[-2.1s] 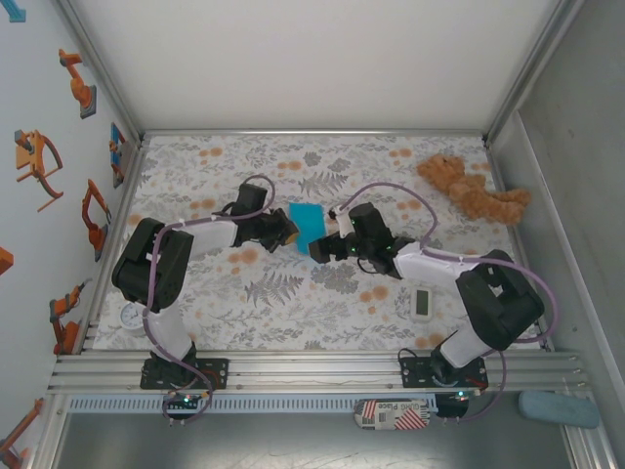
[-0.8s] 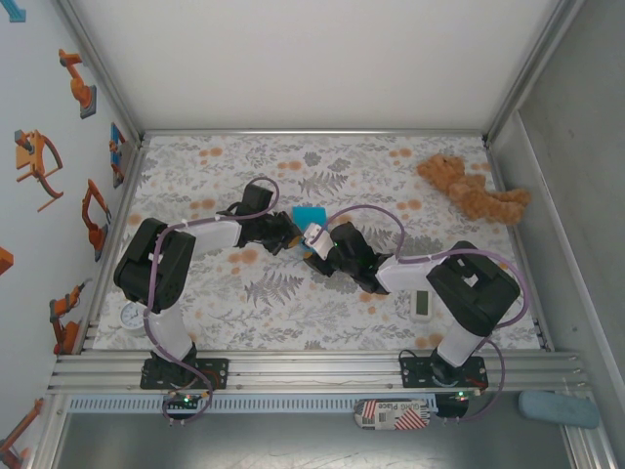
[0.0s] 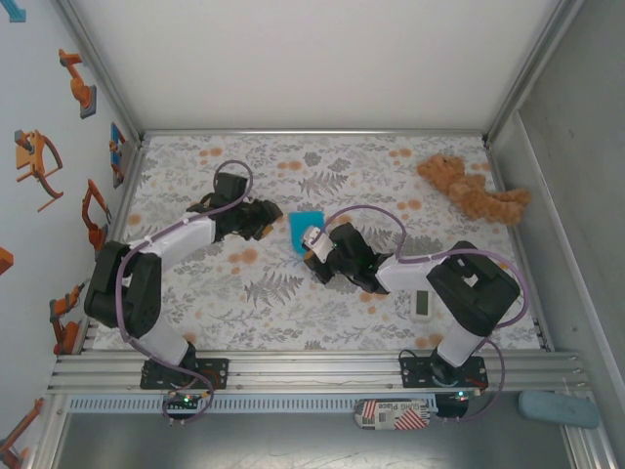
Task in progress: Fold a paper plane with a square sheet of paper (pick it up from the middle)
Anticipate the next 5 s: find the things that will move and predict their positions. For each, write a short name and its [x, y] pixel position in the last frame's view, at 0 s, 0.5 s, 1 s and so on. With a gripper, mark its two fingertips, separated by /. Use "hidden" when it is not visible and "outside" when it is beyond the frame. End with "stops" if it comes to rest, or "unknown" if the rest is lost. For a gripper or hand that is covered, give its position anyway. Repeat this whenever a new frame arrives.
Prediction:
folded teal paper sheet: [308, 234] [305, 244] [304, 249] stops
robot's left gripper: [273, 226]/[282, 218] [295, 226]/[301, 222] [296, 235]/[300, 233] [297, 236]/[300, 235] [297, 236]/[300, 235] [297, 236]/[300, 235] [297, 234]/[301, 232] [295, 239]/[298, 237] [295, 239]/[298, 237] [294, 238]/[297, 237] [290, 238]/[296, 235]
robot's right gripper: [305, 257]/[305, 257] [298, 265]/[298, 265] [300, 270]/[300, 270] [307, 262]/[307, 262] [311, 259]/[311, 259] stops

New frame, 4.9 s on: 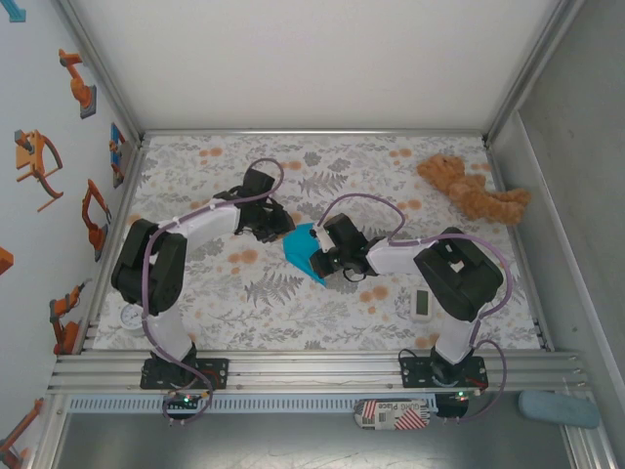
robot's left gripper: [288, 233]/[293, 230] [298, 254]/[300, 252] [305, 258]/[307, 257] [303, 261]/[304, 260] [301, 264]/[303, 263] [301, 265]/[303, 263] [298, 257]/[301, 255] [292, 240]/[295, 238] stops

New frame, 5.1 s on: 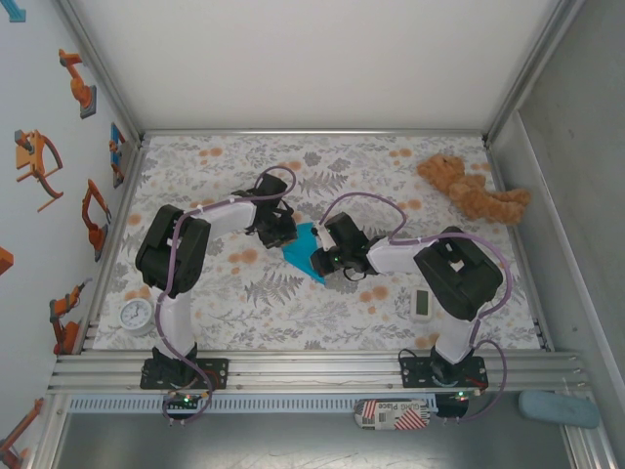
robot's left gripper: [291, 241]/[294, 240] [289, 232]/[294, 228] [301, 257]/[304, 256] [302, 260]/[304, 259] [302, 261]/[304, 260] [301, 263]/[302, 262] [302, 263]/[303, 262] [299, 257]/[300, 257] [296, 253]/[297, 252] stops
robot's right gripper: [313, 261]/[313, 261] [312, 261]/[313, 261] [312, 260]/[312, 260] [312, 260]/[312, 260] [312, 260]/[312, 260] [312, 260]/[312, 260] [320, 249]/[327, 248] [323, 245]/[327, 245] [308, 253]/[309, 253] [302, 260]/[302, 260] [304, 264]/[304, 264]

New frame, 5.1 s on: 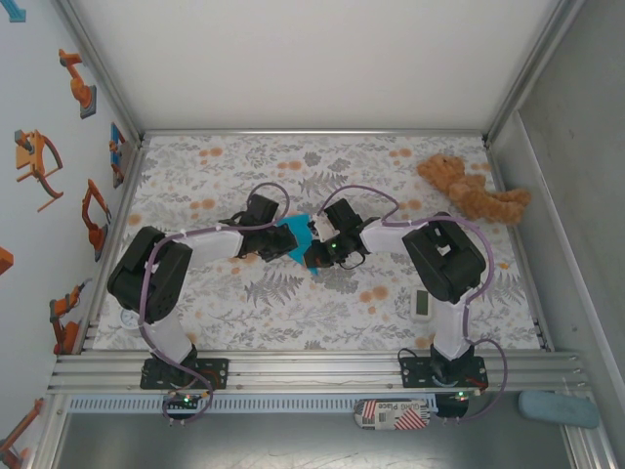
robot's right gripper: [304, 264]/[304, 264] [304, 264]/[304, 264] [304, 264]/[304, 264] [303, 260]/[303, 260] [301, 261]/[301, 261] [305, 266]/[305, 266] [305, 266]/[305, 266] [305, 266]/[305, 266] [309, 269]/[310, 269] [324, 273]/[324, 273] [307, 260]/[307, 260]

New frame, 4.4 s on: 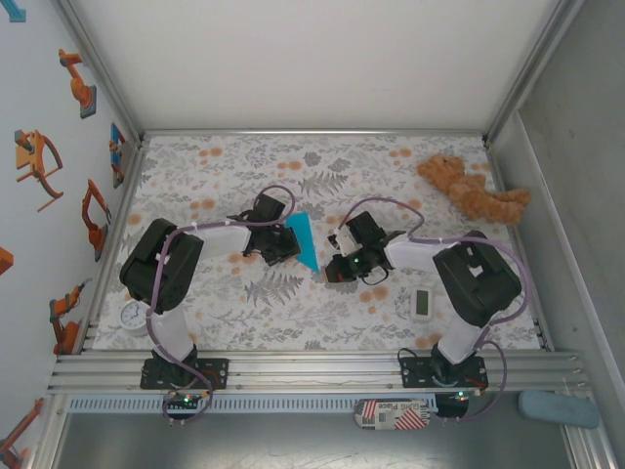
folded teal paper sheet: [298, 238] [298, 238] [297, 238] [297, 237] [297, 237] [297, 237] [297, 237] [297, 237] [294, 236] [289, 234] [286, 234]
robot's left gripper: [296, 254]/[298, 253] [296, 253]/[298, 253] [296, 252]/[299, 251] [277, 242]/[281, 240] [262, 231]/[272, 224] [280, 248]/[290, 239] [284, 249]/[292, 241] [292, 243]/[297, 238] [293, 240]/[294, 238] [283, 235]/[284, 233] [280, 235]/[282, 234]
robot's right gripper: [325, 278]/[326, 278] [309, 260]/[309, 260] [308, 262]/[308, 262] [308, 262]/[308, 262] [302, 241]/[307, 241] [305, 244]/[310, 245] [308, 244]/[313, 245] [310, 242]/[313, 243] [317, 239]/[322, 241] [321, 236]/[328, 235] [298, 256]/[306, 250]

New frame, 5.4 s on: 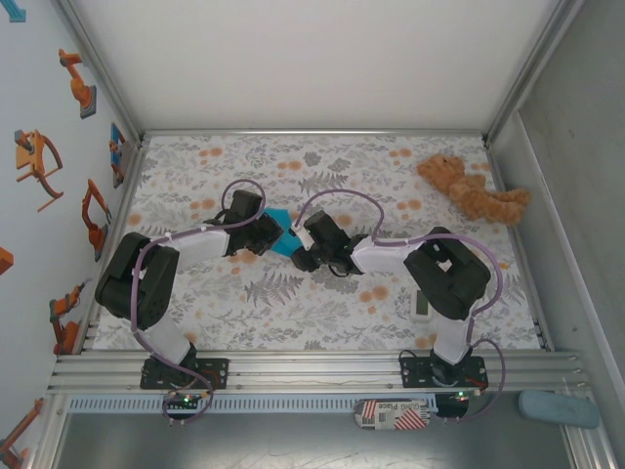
robot's left gripper: [280, 236]/[282, 233] [276, 235]/[280, 231] [277, 233]/[278, 231] [277, 232]/[279, 231] [278, 233]/[280, 231] [271, 233]/[277, 226] [249, 223]/[258, 212] [246, 241]/[256, 230] [266, 242]/[274, 233] [279, 244]/[286, 238] [285, 248]/[291, 243]

